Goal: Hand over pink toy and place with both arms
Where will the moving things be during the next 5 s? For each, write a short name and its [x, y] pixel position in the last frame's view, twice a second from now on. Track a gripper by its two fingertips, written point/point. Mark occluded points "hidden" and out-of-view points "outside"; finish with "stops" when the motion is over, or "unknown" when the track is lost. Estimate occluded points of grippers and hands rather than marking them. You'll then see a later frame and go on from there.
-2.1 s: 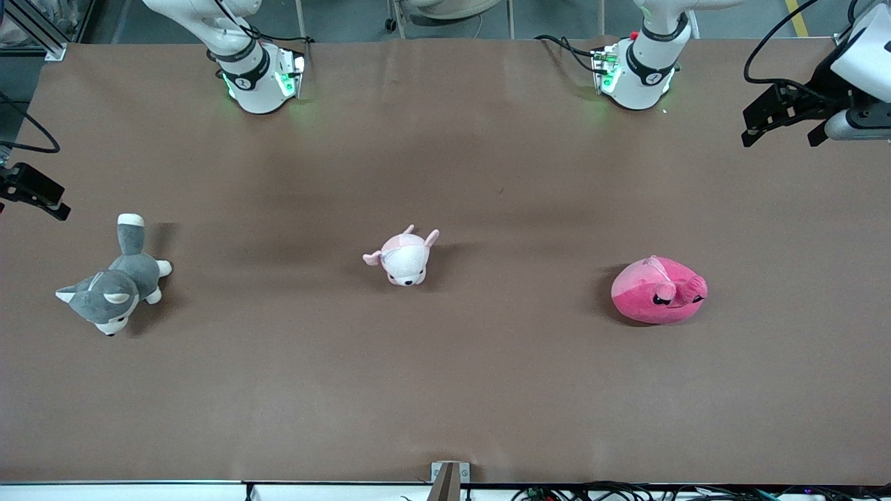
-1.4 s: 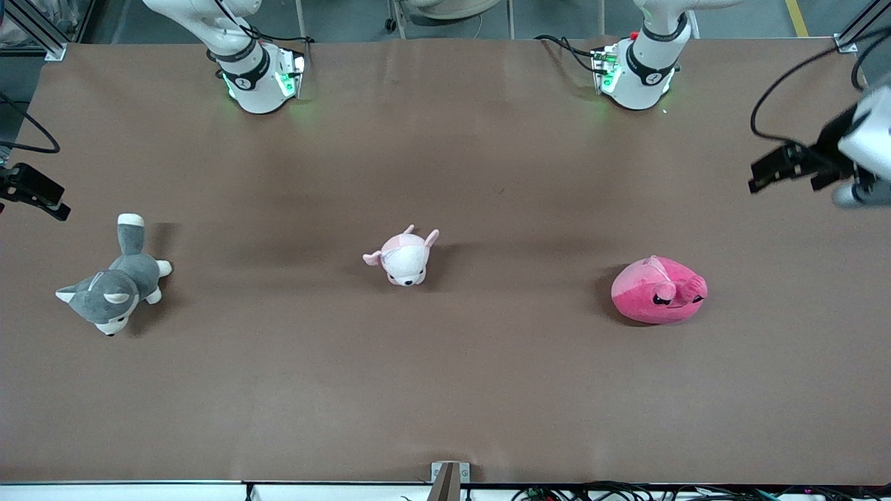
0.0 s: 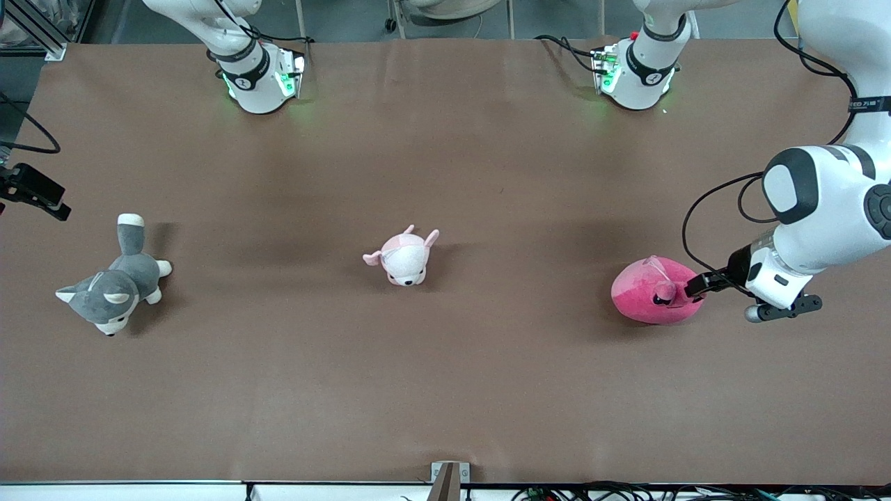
bright pink round plush toy: [659, 291] [657, 290] [636, 284] [540, 255] [439, 209] [381, 199] [328, 189] [324, 188] [324, 189] [328, 189] [310, 200]
robot's left gripper: [690, 294]/[715, 288] [694, 291]/[698, 290] [661, 272]/[665, 270] [559, 230]/[563, 229] [441, 185]/[445, 184] [356, 177]/[359, 176] [330, 168]/[334, 167] stops
robot's right gripper: [3, 212]/[64, 215] [3, 212]/[64, 215] [3, 212]/[65, 215] [8, 212]/[69, 215] [49, 202]/[107, 201] [167, 189]/[199, 180] [237, 173]/[263, 166] [250, 181]/[274, 174] [258, 182]/[283, 175] [275, 181]/[301, 174] [291, 182]/[297, 180]

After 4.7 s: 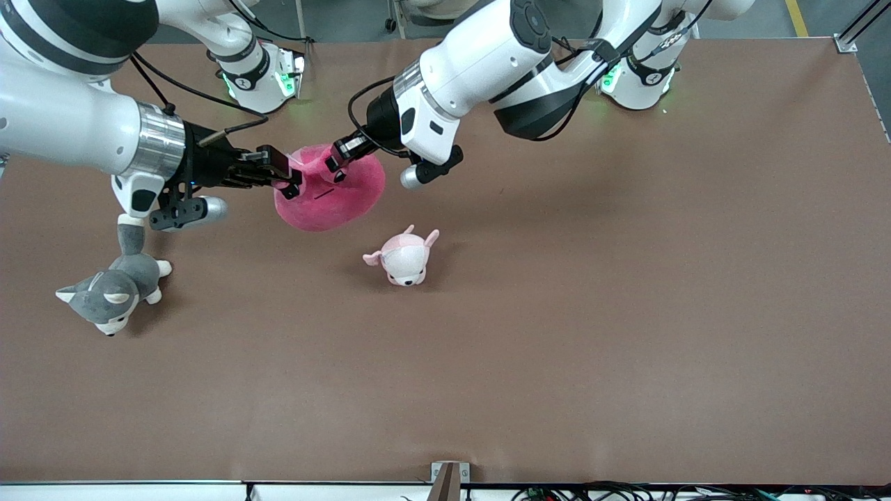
bright pink round plush toy: [330, 189] [296, 208] [262, 226] [230, 244] [241, 257] [252, 268] [254, 275] stops
robot's left gripper: [328, 167]/[332, 166] [328, 168]/[333, 166] [336, 193]/[366, 177] [442, 251]/[479, 228] [589, 268]/[637, 253] [698, 231]/[759, 227] [742, 179]/[804, 177] [739, 168]/[801, 166] stops
robot's right gripper: [285, 182]/[301, 178] [290, 182]/[295, 181] [275, 186]/[280, 185] [201, 229]/[205, 229] [211, 252]/[214, 252] [219, 266]/[222, 266] [228, 271]/[230, 272] [196, 277]/[210, 282] [98, 269]/[130, 270] [9, 231]/[64, 232] outside/[46, 228]

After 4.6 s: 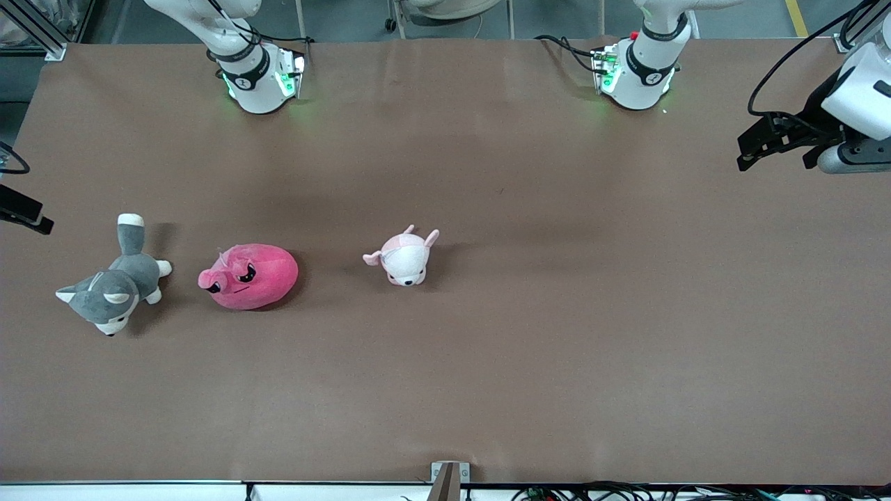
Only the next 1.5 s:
robot's right gripper: outside/[48, 229] outside/[51, 226] [2, 192]/[62, 195] [17, 184]/[75, 187]

